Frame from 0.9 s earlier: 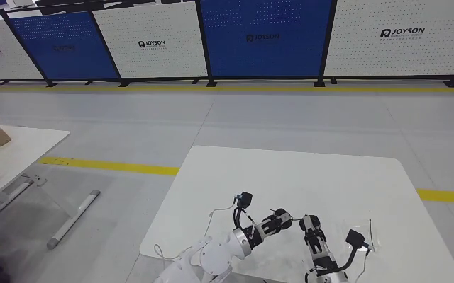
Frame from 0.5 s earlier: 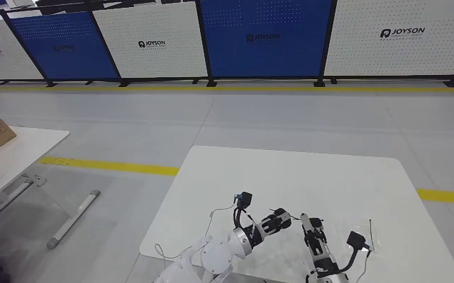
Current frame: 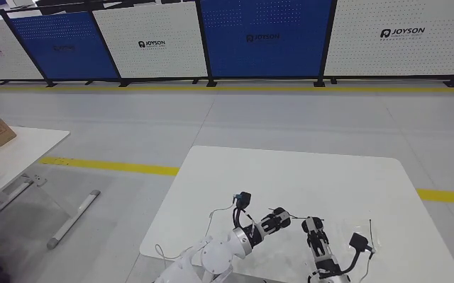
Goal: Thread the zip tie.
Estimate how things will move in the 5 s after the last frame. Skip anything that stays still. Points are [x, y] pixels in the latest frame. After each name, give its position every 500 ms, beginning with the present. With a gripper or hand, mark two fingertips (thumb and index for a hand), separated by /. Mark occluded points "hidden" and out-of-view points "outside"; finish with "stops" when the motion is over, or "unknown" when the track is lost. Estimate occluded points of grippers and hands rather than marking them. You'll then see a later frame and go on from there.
black zip tie: [297, 217] [295, 218] [293, 213] [291, 209] [289, 204] [290, 206] [292, 207] [294, 210] [299, 214] stops
robot's left gripper: [290, 211]/[290, 211] [292, 213]/[292, 213] [291, 213]/[292, 213] [283, 201]/[283, 201] [282, 200]/[282, 200] [284, 201]/[284, 201] [285, 203]/[285, 203] [286, 204]/[287, 204] [292, 209]/[292, 208] [297, 213]/[298, 213] [299, 214]/[299, 214]
robot's right gripper: [307, 216]/[307, 216] [304, 216]/[304, 216] [302, 215]/[303, 216] [306, 218]/[316, 225] [300, 221]/[315, 229] [288, 225]/[313, 228] [287, 225]/[316, 228] [283, 224]/[316, 227] [288, 221]/[311, 222] [291, 218]/[307, 218] [296, 217]/[307, 218]

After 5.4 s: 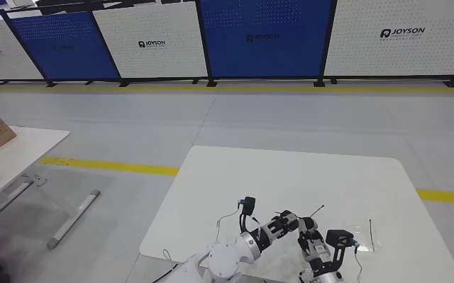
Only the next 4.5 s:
black zip tie: [301, 216] [301, 216] [299, 214] [298, 216] [294, 215] [290, 215] [287, 212] [279, 205] [258, 198] [251, 198]
robot's left gripper: [297, 213]/[297, 213] [296, 213]/[296, 213] [295, 212]/[295, 212] [297, 211]/[297, 211] [297, 210]/[297, 210] [298, 212]/[298, 212] [297, 212]/[297, 212] [283, 198]/[283, 197] [262, 194]/[262, 193] [251, 193]/[251, 193]
robot's right gripper: [298, 217]/[302, 217] [297, 218]/[301, 218] [298, 218]/[298, 218] [294, 219]/[294, 219] [292, 220]/[293, 220] [293, 221]/[293, 221] [292, 221]/[293, 221] [298, 221]/[320, 222] [347, 229]/[371, 233] [377, 235]/[396, 242]

